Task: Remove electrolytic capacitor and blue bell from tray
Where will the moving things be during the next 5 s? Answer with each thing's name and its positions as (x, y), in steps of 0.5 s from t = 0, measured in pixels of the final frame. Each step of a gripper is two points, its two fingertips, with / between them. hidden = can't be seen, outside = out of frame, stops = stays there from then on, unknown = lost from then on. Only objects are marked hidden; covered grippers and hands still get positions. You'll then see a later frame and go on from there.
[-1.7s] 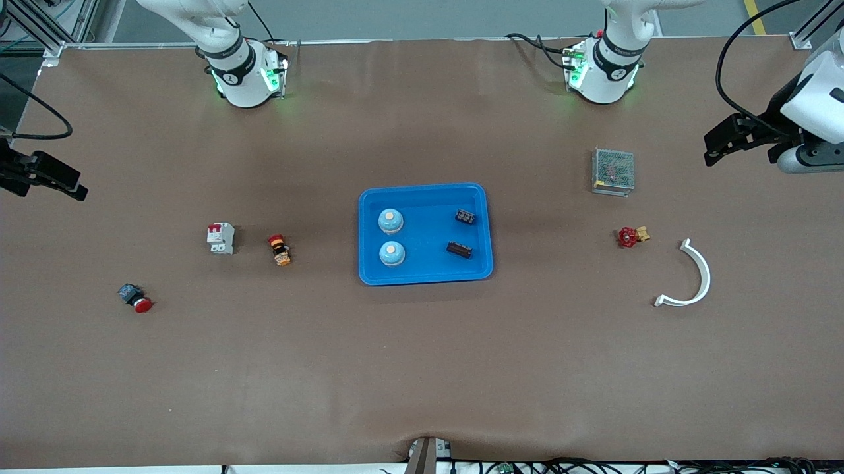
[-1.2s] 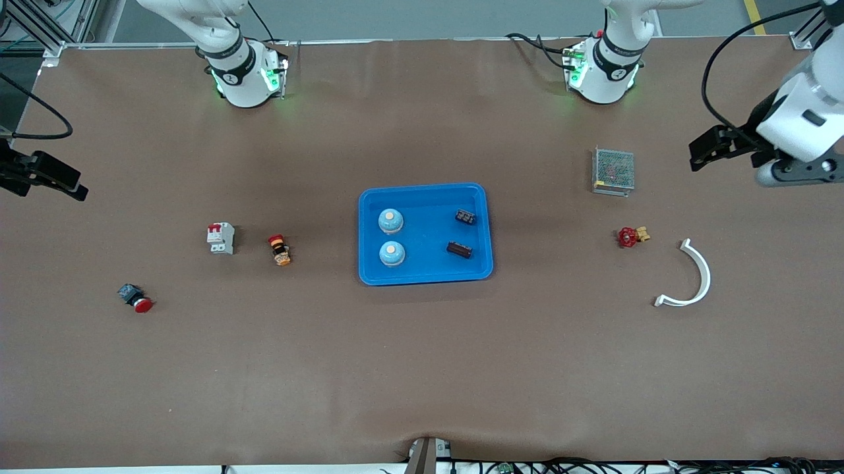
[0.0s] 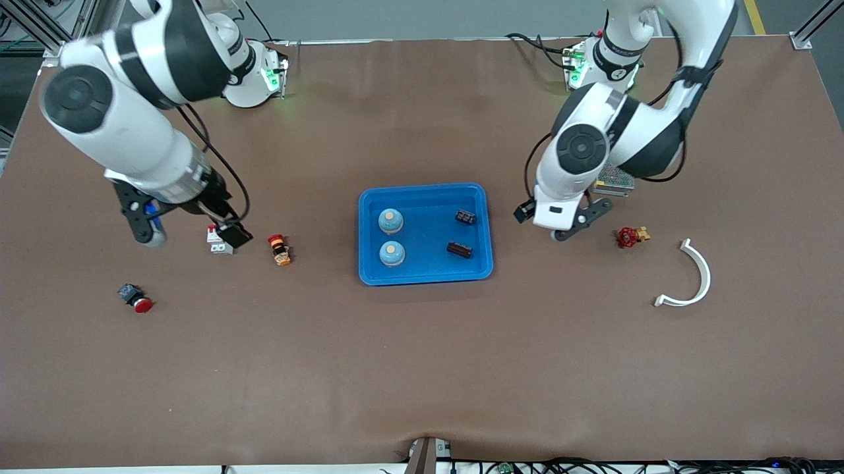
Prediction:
robot's left gripper: (527, 215)/(558, 194) (490, 226)/(514, 200) (466, 227)/(483, 199) (458, 227)/(472, 199) (458, 230)/(468, 207) (457, 229)/(462, 219) (468, 232)/(473, 221) (538, 249)/(543, 237) (580, 240)/(587, 229) (601, 223)/(609, 214) (600, 223)/(609, 215)
robot's right gripper: (228, 200)/(247, 238) (306, 214)/(316, 253) (343, 228)/(348, 265) (362, 238)/(364, 273) (372, 242)/(372, 276) (384, 238)/(384, 270) (393, 236)/(392, 268) (394, 240)/(393, 272) (391, 250)/(393, 270) (405, 243)/(409, 264) (390, 242)/(402, 262)

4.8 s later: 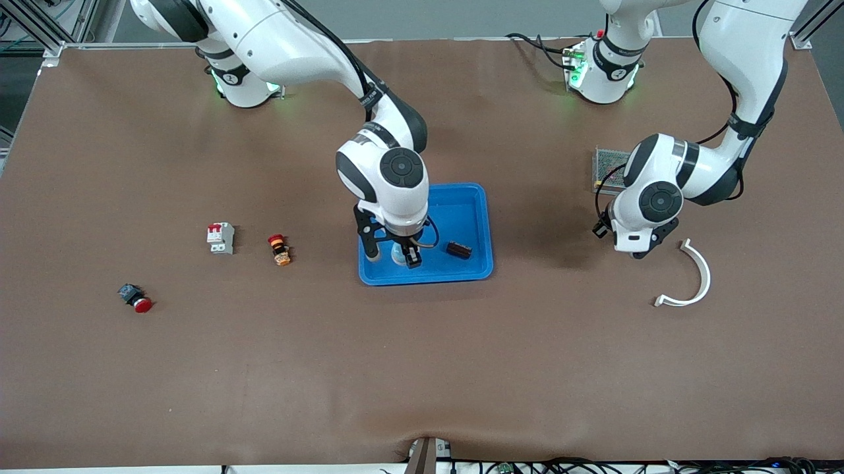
blue bell: (402, 254) (362, 262) (290, 275) (213, 283) (172, 276) (166, 270) (172, 266) (185, 268) (216, 269) (237, 269) (242, 269)
robot's left gripper: (603, 223)/(611, 214) (602, 226)/(610, 217) (599, 228)/(608, 220) (595, 239)/(618, 217) (575, 249)/(598, 223) (528, 254)/(545, 224) (481, 263)/(493, 231) (458, 255)/(466, 228) (450, 253)/(457, 227) (454, 249)/(457, 237) (452, 255)/(455, 243)
robot's right gripper: (403, 240)/(410, 262) (352, 246)/(372, 263) (277, 266)/(305, 274) (199, 278)/(229, 278) (148, 276)/(178, 272) (152, 266)/(180, 263) (154, 262)/(179, 261) (174, 266)/(197, 266) (210, 266)/(232, 269) (228, 267)/(249, 271) (236, 266)/(256, 270)

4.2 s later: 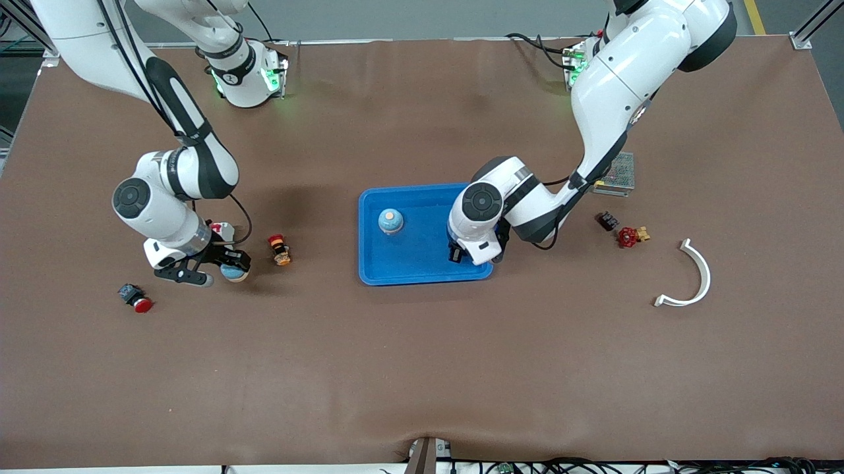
long dark brown electrolytic capacitor: (459, 249) hidden hidden hidden hidden hidden hidden hidden hidden (638, 274) (638, 274)
robot's left gripper: (453, 251)/(458, 233) (453, 250)/(456, 239) (457, 256)/(460, 244) (510, 258)/(515, 246) (559, 259)/(567, 248) (613, 259)/(622, 250) (639, 262)/(649, 254) (643, 267)/(653, 259) (638, 271)/(648, 263) (632, 278)/(655, 260) (629, 285)/(658, 264)
robot's right gripper: (224, 265)/(245, 269) (233, 267)/(253, 271) (236, 266)/(257, 270) (234, 265)/(258, 270) (201, 243)/(235, 256) (236, 225)/(261, 254) (289, 204)/(309, 238) (327, 200)/(343, 234) (354, 210)/(366, 243) (363, 223)/(372, 255) (369, 221)/(378, 252)

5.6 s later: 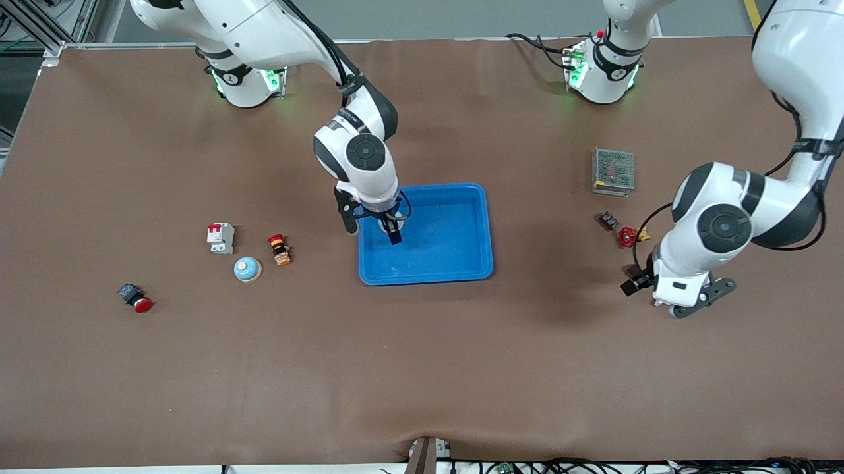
blue bell: (390, 221) (390, 221) (391, 222) (390, 225) (379, 225) (369, 225) (309, 246) (247, 261) (215, 268) (191, 273) (177, 276)
robot's left gripper: (632, 289)/(665, 270) (655, 287)/(695, 271) (656, 284)/(698, 269) (654, 283)/(697, 268) (648, 278)/(691, 263) (647, 262)/(690, 246) (679, 224)/(730, 211) (707, 199)/(760, 191) (719, 182)/(775, 180) (722, 171)/(779, 169) (721, 167)/(779, 165)
robot's right gripper: (383, 208)/(394, 238) (386, 205)/(398, 234) (387, 209)/(398, 237) (389, 215)/(398, 234) (402, 215)/(413, 233) (368, 207)/(389, 223) (298, 236)/(325, 245) (232, 259)/(262, 258) (188, 270)/(218, 262) (172, 279)/(199, 267) (150, 282)/(176, 268)

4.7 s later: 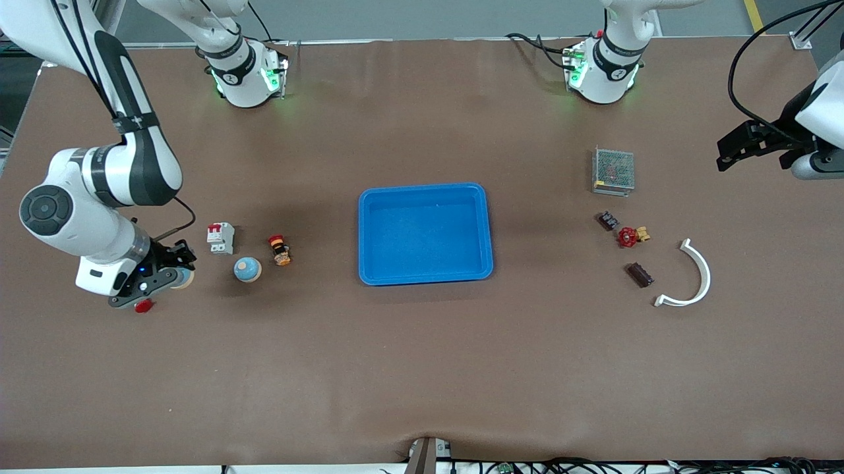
robot's right gripper: (163, 280)/(190, 267) (140, 283)/(167, 268) (152, 284)/(176, 271) (158, 280)/(181, 268) (166, 279)/(188, 267) (168, 281)/(190, 269) (168, 281)/(189, 269) (167, 281)/(189, 269) (168, 282)/(190, 270) (165, 281)/(192, 268) (115, 254)/(150, 241)

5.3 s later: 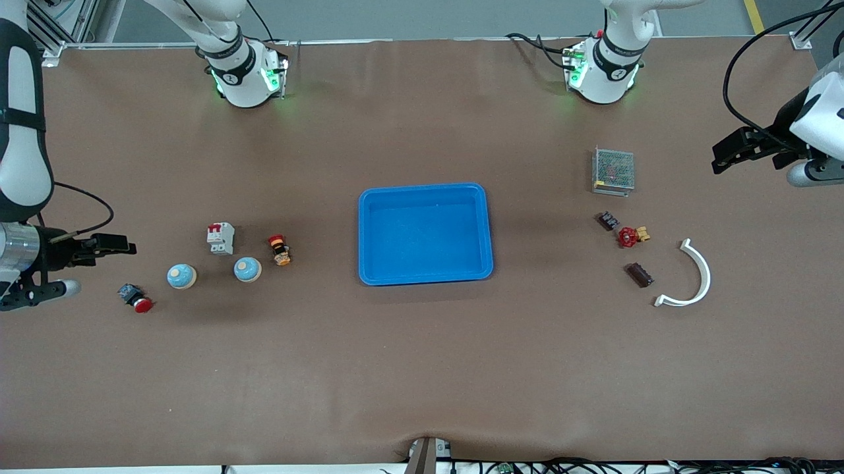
robot's right gripper: (96, 261)/(134, 250) (87, 270)/(125, 270) (89, 276)/(129, 282) (82, 265)/(124, 271) (64, 239)/(112, 245) (26, 207)/(80, 210) (19, 185)/(77, 186) (35, 162)/(90, 162) (37, 162)/(92, 162) stops

